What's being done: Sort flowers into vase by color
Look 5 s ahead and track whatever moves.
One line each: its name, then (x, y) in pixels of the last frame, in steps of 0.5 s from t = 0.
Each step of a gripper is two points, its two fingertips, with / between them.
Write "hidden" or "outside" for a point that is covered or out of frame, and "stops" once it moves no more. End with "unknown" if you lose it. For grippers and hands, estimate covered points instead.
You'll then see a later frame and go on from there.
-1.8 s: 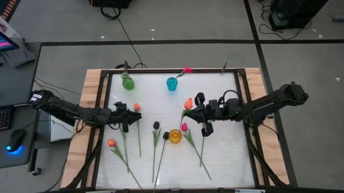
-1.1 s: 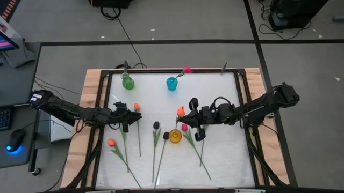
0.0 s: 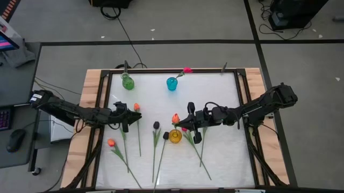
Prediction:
orange tulip: (176, 123) (176, 126) (173, 130) (167, 138) (165, 143) stops
robot's left gripper: (141, 114)/(142, 117) (141, 114)/(142, 117) (141, 114)/(142, 117) (141, 114)/(142, 116) (142, 114)/(142, 115) (137, 109)/(139, 110) (132, 111)/(135, 112) (131, 113)/(134, 113) (134, 117)/(138, 117) stops
robot's right gripper: (176, 125)/(176, 125) (176, 128)/(175, 125) (177, 130)/(176, 124) (185, 124)/(184, 115) (189, 116)/(189, 108) (188, 113)/(189, 105) (188, 111)/(189, 102) stops

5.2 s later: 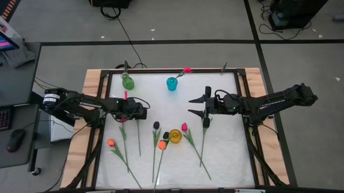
orange tulip: (138, 125) (137, 125) (137, 123) (148, 116) (155, 108) (164, 103) (166, 108) (169, 108) (173, 108) (178, 109) (184, 111)
robot's left gripper: (136, 116)/(139, 116) (135, 117)/(138, 117) (138, 118)/(139, 118) (152, 112)/(152, 112) (159, 104)/(159, 104) (167, 100)/(167, 100) (167, 110)/(167, 110) (167, 110)/(167, 111) (171, 111)/(171, 112) (181, 110)/(181, 111) (186, 111)/(186, 111)
robot's right gripper: (188, 110)/(189, 102) (188, 110)/(188, 102) (188, 110)/(188, 102) (188, 111)/(189, 103) (189, 112)/(189, 104) (189, 113)/(189, 105) (203, 110)/(203, 102) (211, 106)/(211, 98) stops

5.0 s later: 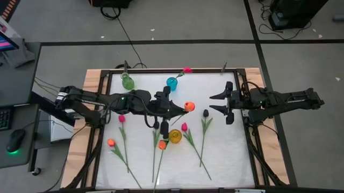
orange tulip: (185, 111) (189, 114) (189, 115) (188, 116) (192, 117) (193, 116) (193, 116) (192, 115) (192, 116) stops
robot's left gripper: (186, 111)/(186, 112) (190, 114)/(190, 114) (189, 116)/(189, 116) (188, 116)/(188, 116) (192, 118)/(192, 118) (193, 117)/(193, 117) (193, 117)/(193, 117) (192, 117)/(192, 117) stops

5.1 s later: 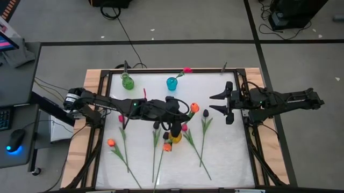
orange tulip: (169, 145) (165, 149) stops
orange tulip: (189, 116) (188, 117) (187, 119) stops
robot's left gripper: (190, 117)/(190, 118) (188, 118)/(188, 118) (188, 116)/(188, 118) (187, 114)/(189, 118) (183, 112)/(185, 116) (168, 105)/(170, 110) (148, 97)/(150, 103) (130, 98)/(133, 102) (136, 113)/(138, 118) (142, 129)/(142, 135) (162, 149)/(160, 155)

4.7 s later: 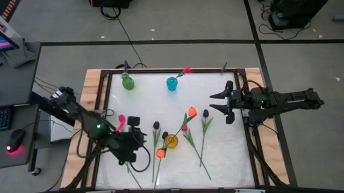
pink tulip: (124, 137) (124, 137) (124, 137) (124, 137) (124, 137) (124, 137) (124, 137) (124, 137) (125, 133) (126, 128) (129, 111)
robot's left gripper: (147, 135)/(146, 140) (163, 151)/(162, 156) (148, 144)/(147, 149) (133, 136)/(133, 140) (125, 133)/(128, 135) (124, 134)/(128, 135) (122, 134)/(125, 134) (123, 135)/(127, 135) (123, 136)/(127, 136) (125, 133)/(126, 133) (130, 107)/(130, 107)

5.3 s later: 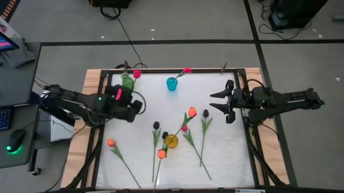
pink tulip: (131, 91) (143, 67) (154, 51) (163, 43) (168, 45) (171, 47) (173, 49) (173, 50) (174, 53) (175, 56) (175, 57)
robot's left gripper: (132, 89)/(133, 89) (144, 70)/(144, 70) (153, 51)/(153, 51) (164, 49)/(164, 49) (167, 51)/(167, 51) (172, 54)/(172, 55) (172, 56)/(173, 56) (172, 57)/(172, 57) (174, 61)/(174, 61) (174, 63)/(175, 63) (174, 64)/(175, 65)

